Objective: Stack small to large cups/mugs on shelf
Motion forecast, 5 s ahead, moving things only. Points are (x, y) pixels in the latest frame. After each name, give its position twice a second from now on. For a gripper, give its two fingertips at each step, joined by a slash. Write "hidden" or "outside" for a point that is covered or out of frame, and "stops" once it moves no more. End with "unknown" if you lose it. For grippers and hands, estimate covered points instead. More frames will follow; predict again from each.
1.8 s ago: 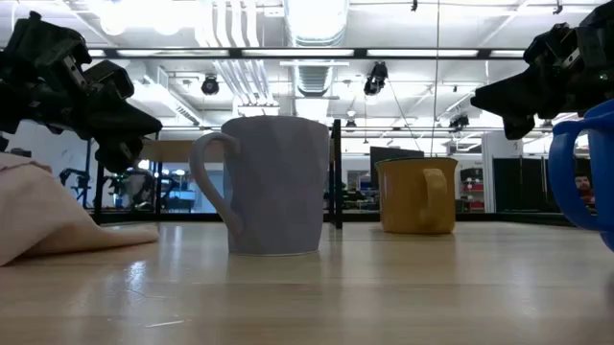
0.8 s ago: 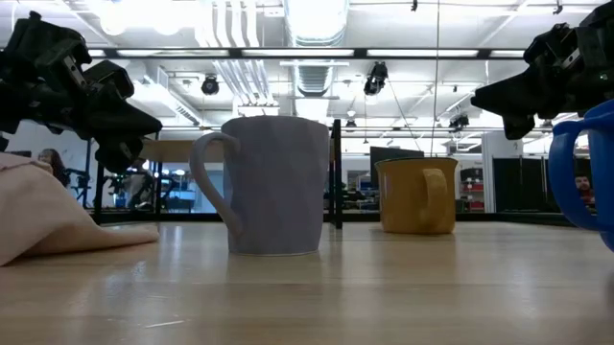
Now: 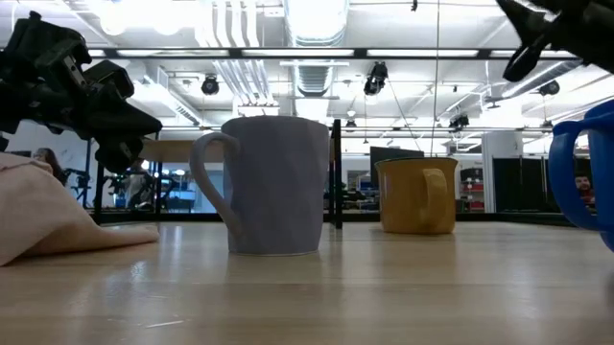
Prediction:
yellow mug: (417, 196) (417, 196) (417, 196) (417, 196) (417, 196) (417, 196) (417, 196) (417, 194) (398, 130) (323, 60) (262, 43)
robot's left gripper: (152, 135)/(152, 135) (167, 94)/(167, 94) (162, 30)/(162, 30) (157, 25)/(157, 24) (157, 27)/(157, 27) (155, 28)/(155, 28) (156, 32)/(156, 32) (150, 29)/(150, 28) (158, 43)/(158, 43) (131, 26)/(131, 26) (90, 49)/(90, 49)
robot's right gripper: outside outside outside outside (479, 19)/(482, 23) (462, 123)/(474, 127) (443, 161)/(464, 167) (443, 198)/(455, 199) (434, 151)/(435, 152) (348, 67)/(348, 67) (271, 68)/(272, 68)

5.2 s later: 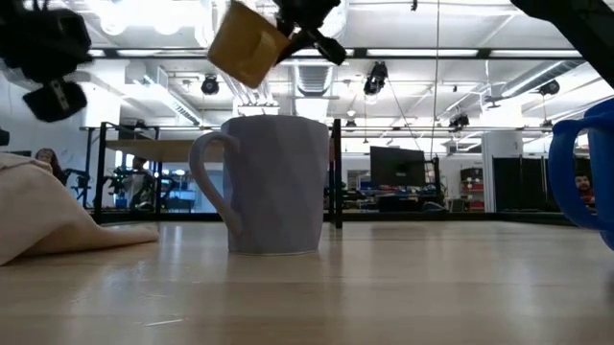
yellow mug: (248, 45) (276, 83) (296, 105) (300, 107) (297, 104) (297, 105) (295, 108) (294, 111) (292, 113) (293, 114) (300, 114)
robot's left gripper: (92, 68)/(92, 68) (156, 30)/(156, 30) (217, 52)/(217, 52) (239, 75)/(239, 75) (249, 93)/(249, 93) (257, 98)/(257, 98) (261, 103)/(261, 103) stops
robot's right gripper: (274, 67)/(275, 67) (303, 102)/(304, 102) (316, 113)/(317, 113) (322, 114)/(322, 114) (318, 113)/(319, 113) (317, 113)/(318, 113) (315, 118)/(317, 119) (310, 116)/(317, 118) (304, 99)/(310, 102) (310, 102)/(316, 105) (320, 102)/(327, 105)

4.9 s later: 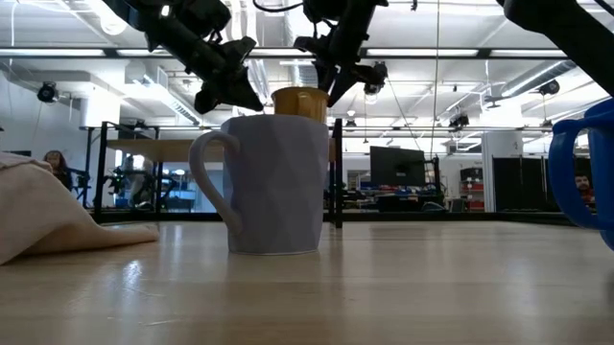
yellow mug: (300, 114) (299, 114) (298, 114) (298, 114) (281, 114) (269, 113) (261, 112) stops
robot's left gripper: (259, 105)/(259, 105) (259, 105)/(259, 105) (257, 92)/(257, 92) (251, 97)/(251, 97) (243, 103)/(243, 103) (233, 104)/(233, 104) (224, 80)/(224, 80) (234, 55)/(234, 55) (226, 63)/(226, 63) (216, 74)/(222, 70) (237, 95)/(244, 90)
robot's right gripper: (321, 105)/(328, 107) (327, 89)/(333, 92) (345, 98)/(345, 98) (336, 116)/(336, 116) (311, 114)/(311, 114) (291, 100)/(291, 100) (325, 118)/(325, 118) (330, 113)/(330, 113) (291, 80)/(291, 81) (318, 95)/(330, 103) (355, 69)/(368, 76)

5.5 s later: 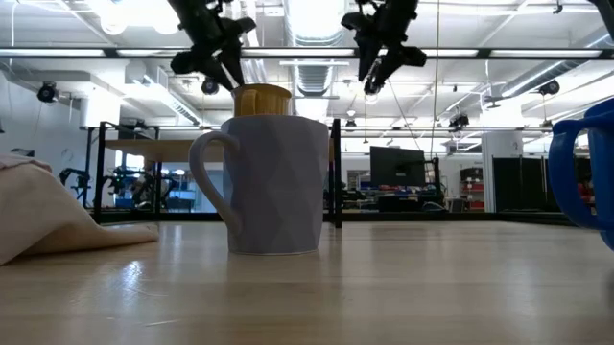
yellow mug: (261, 112) (258, 111) (242, 111) (240, 113) (236, 112) (233, 110) (198, 112) (185, 114) (178, 115) (171, 116) (167, 117)
robot's left gripper: (233, 89)/(241, 85) (231, 111)/(239, 108) (223, 97)/(223, 96) (219, 101)/(219, 101) (210, 106)/(219, 104) (214, 105)/(214, 105) (190, 96)/(190, 96) (165, 99)/(166, 99) (155, 100)/(155, 100) (157, 100)/(157, 100) (147, 101)/(152, 101)
robot's right gripper: (361, 83)/(373, 89) (363, 89)/(375, 95) (357, 88)/(368, 93) (357, 88)/(368, 94) (361, 99)/(373, 104) (355, 94)/(366, 100) (356, 95)/(367, 100) (353, 92)/(363, 98) (351, 90)/(361, 97) stops

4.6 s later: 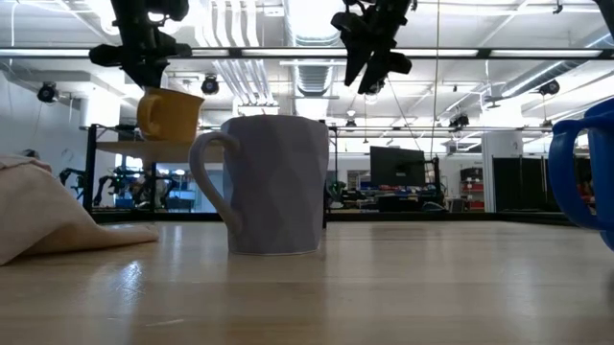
robot's left gripper: (157, 100)/(157, 100) (148, 101)/(152, 101) (143, 109)/(148, 110) (147, 105)/(152, 106) (140, 87)/(145, 87) (151, 63)/(155, 60) (155, 51)/(157, 45) (116, 68)/(117, 60) (126, 108)/(126, 100) (149, 155)/(149, 149) (156, 167)/(156, 162)
robot's right gripper: (348, 87)/(358, 94) (347, 87)/(358, 94) (347, 87)/(358, 94) (347, 87)/(358, 94) (347, 87)/(358, 94) (347, 87)/(358, 94) (350, 89)/(361, 95) (365, 85)/(374, 94) (388, 63)/(400, 73) (364, 91)/(386, 104) (344, 94)/(372, 113)

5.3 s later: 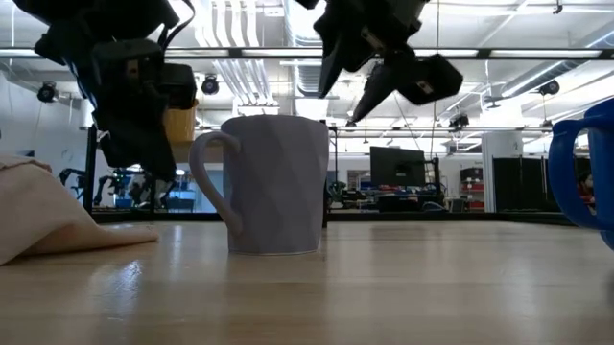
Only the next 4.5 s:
gray faceted mug: (271, 184) (271, 184) (264, 183) (261, 169) (264, 147) (267, 127) (270, 119) (272, 112) (276, 107) (285, 112)
robot's left gripper: (167, 171)/(167, 166) (168, 179)/(169, 174) (167, 176)/(168, 171) (167, 176)/(167, 171) (167, 172)/(168, 166) (161, 154)/(162, 148) (166, 114)/(167, 106) (198, 14)/(197, 3) outside outside
robot's right gripper: (330, 105)/(358, 125) (311, 132)/(341, 152) (306, 155)/(325, 167) (318, 164)/(327, 170) (322, 168)/(327, 171) (304, 118)/(305, 119) (295, 63)/(296, 63) (297, 87)/(297, 87) (293, 99)/(293, 99) (306, 108)/(306, 108)

